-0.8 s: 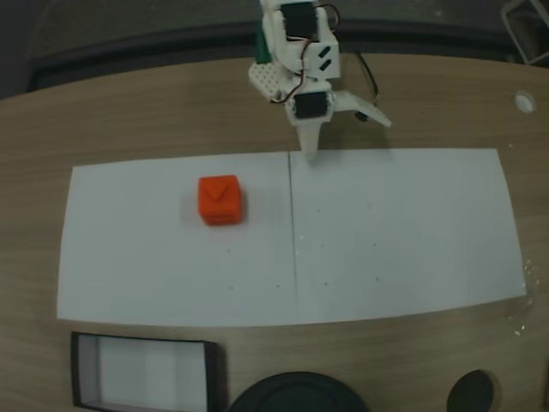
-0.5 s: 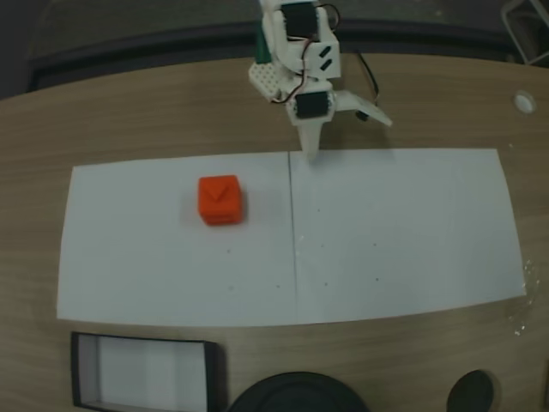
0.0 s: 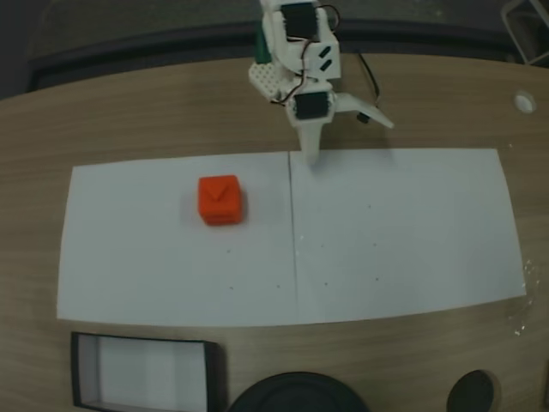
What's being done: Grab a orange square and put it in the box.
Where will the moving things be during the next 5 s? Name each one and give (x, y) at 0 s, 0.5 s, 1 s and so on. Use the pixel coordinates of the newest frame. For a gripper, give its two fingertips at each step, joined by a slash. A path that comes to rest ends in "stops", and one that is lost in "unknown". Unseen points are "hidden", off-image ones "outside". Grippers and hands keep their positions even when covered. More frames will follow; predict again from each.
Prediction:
orange cube: (220, 200) (220, 200) (220, 200) (220, 200) (219, 201) (207, 261) (180, 329) (139, 346) (119, 362) (126, 371) (126, 371)
gripper: (318, 177)/(318, 177) (268, 160)/(276, 170) (235, 178)/(258, 159) (221, 197)/(246, 157) (212, 219)/(223, 199) (181, 254)/(197, 239) (202, 365)/(213, 351) (100, 366)/(118, 356) (100, 366)/(132, 354) (134, 350)/(137, 347) (363, 128)/(363, 128)

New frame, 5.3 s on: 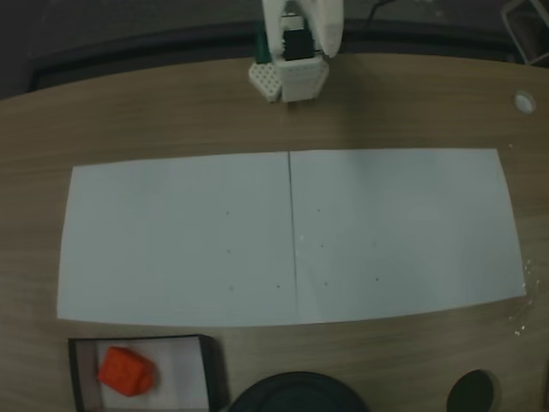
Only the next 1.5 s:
gripper: (349, 44)/(349, 44) (330, 51)/(330, 51) (292, 127)/(292, 127) (299, 180)/(299, 180)

